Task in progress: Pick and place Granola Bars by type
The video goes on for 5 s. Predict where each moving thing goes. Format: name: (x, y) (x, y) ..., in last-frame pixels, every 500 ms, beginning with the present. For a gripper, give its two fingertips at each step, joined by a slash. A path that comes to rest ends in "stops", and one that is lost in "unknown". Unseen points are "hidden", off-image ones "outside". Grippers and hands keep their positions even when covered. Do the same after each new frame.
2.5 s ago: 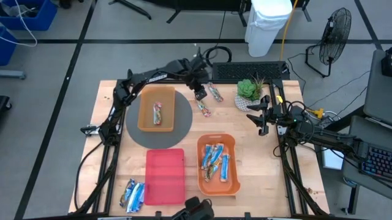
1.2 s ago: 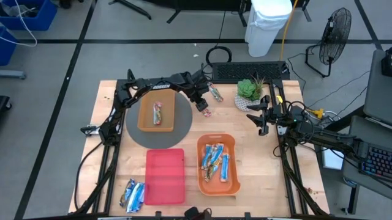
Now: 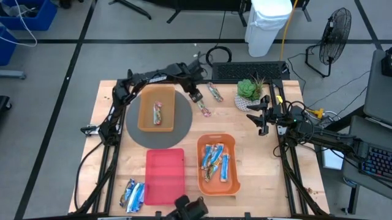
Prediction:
robot's left gripper: (194, 93)/(196, 96) (197, 97)/(199, 100) (201, 93)/(202, 96) (203, 93)/(203, 93) (179, 98)/(179, 98) (174, 95)/(174, 96) (175, 98)/(175, 99) stops
robot's right gripper: (246, 114)/(247, 106) (246, 114)/(247, 106) (246, 114)/(247, 106) (248, 114)/(248, 107) (250, 106)/(251, 100) (218, 78)/(222, 71) (212, 85)/(214, 79) (213, 96)/(216, 91) (219, 95)/(222, 91) (218, 102)/(220, 97) (219, 105)/(221, 101)

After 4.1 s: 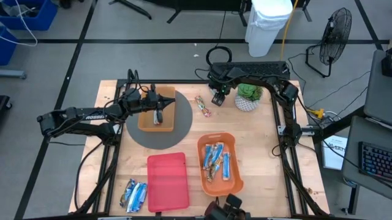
pink-green granola bar: (215, 92) hidden hidden hidden hidden hidden hidden (184, 103) (180, 112) (178, 105) (180, 93)
robot's right gripper: (220, 96)/(222, 91) (218, 102)/(220, 97) (218, 104)/(220, 100) (212, 97)/(212, 97) (208, 96)/(209, 93) (213, 100)/(216, 93) (214, 98)/(214, 97) (201, 101)/(201, 101) (184, 122)/(184, 122) (187, 106)/(187, 106) (185, 94)/(185, 94)

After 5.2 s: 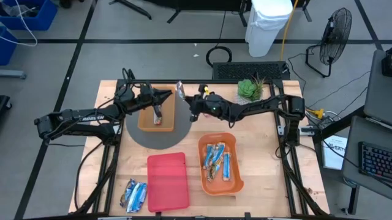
pink-green granola bar: (181, 90) (182, 90) (182, 92) (182, 92) (178, 92) (175, 92) (170, 97) (162, 108) (164, 112) stops
robot's left gripper: (171, 91)/(172, 92) (178, 88)/(180, 95) (178, 82)/(181, 90) (181, 83)/(183, 88) (182, 86)/(182, 87) (180, 85)/(180, 85) (167, 89)/(167, 89) (163, 99)/(163, 99) (162, 102)/(164, 104) (164, 95)/(167, 99) (164, 95)/(167, 99)
robot's right gripper: (184, 95)/(184, 95) (185, 96)/(185, 96) (185, 96)/(185, 96) (184, 98)/(184, 98) (184, 98)/(184, 97) (188, 98)/(190, 91) (215, 93)/(222, 84) (238, 93)/(245, 84) (234, 95)/(241, 86) (220, 92)/(226, 82) (200, 98)/(203, 90)

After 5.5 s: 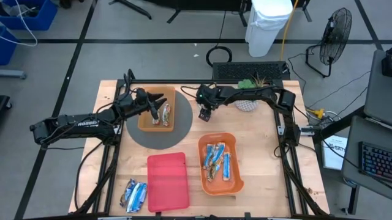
pink-green granola bar: (203, 106) (203, 106) (203, 106) (190, 109) (181, 108) (179, 103) (179, 101) (182, 101) (182, 102) (176, 100) (166, 106)
robot's left gripper: (164, 94)/(167, 98) (165, 95)/(167, 100) (165, 95)/(167, 100) (165, 95)/(167, 100) (165, 95)/(167, 99) (170, 96)/(171, 100) (176, 93)/(178, 96) (179, 92)/(181, 96) (181, 98)/(181, 98) (178, 94)/(178, 94) (168, 97)/(169, 97)
robot's right gripper: (203, 110)/(206, 103) (205, 113)/(209, 106) (206, 112)/(207, 109) (198, 108)/(199, 107) (186, 114)/(186, 113) (184, 109)/(184, 108) (184, 108)/(184, 107) (184, 108)/(184, 107) (186, 107)/(186, 104) (194, 111)/(196, 100) (218, 105)/(222, 95)

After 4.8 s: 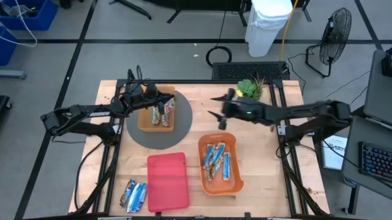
pink-green granola bar: (170, 102) (159, 112) (159, 111) (161, 108) stops
robot's left gripper: (174, 95)/(174, 95) (163, 102)/(163, 102) (161, 100)/(163, 103) (161, 99)/(163, 103) (157, 98)/(158, 104) (152, 96)/(154, 101) (148, 96)/(150, 101) (147, 96)/(149, 101) (148, 96)/(149, 101) (152, 126)/(148, 131) (158, 163)/(158, 168)
robot's right gripper: (207, 109)/(211, 98) (224, 103)/(229, 93) (223, 105)/(228, 94) (223, 108)/(227, 98) (238, 108)/(243, 98) (253, 105)/(259, 96) (253, 110)/(258, 101) (248, 118)/(251, 108) (246, 121)/(249, 111) stops

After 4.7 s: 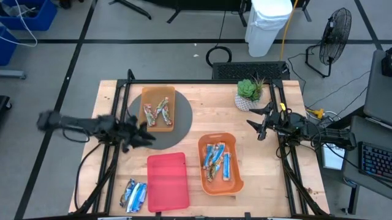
dark blue granola bar: (127, 193) (127, 193) hidden hidden hidden hidden (131, 190) (138, 170) (155, 165) (163, 168) (165, 169)
robot's left gripper: (156, 140)/(152, 144) (151, 175)/(155, 179) (130, 198)/(137, 200) (120, 191)/(127, 194) (121, 188)/(128, 190) (124, 190)/(130, 192) (127, 184)/(128, 184) (136, 167)/(136, 168) (159, 162)/(159, 162) (157, 166)/(158, 166) (152, 170)/(154, 172)

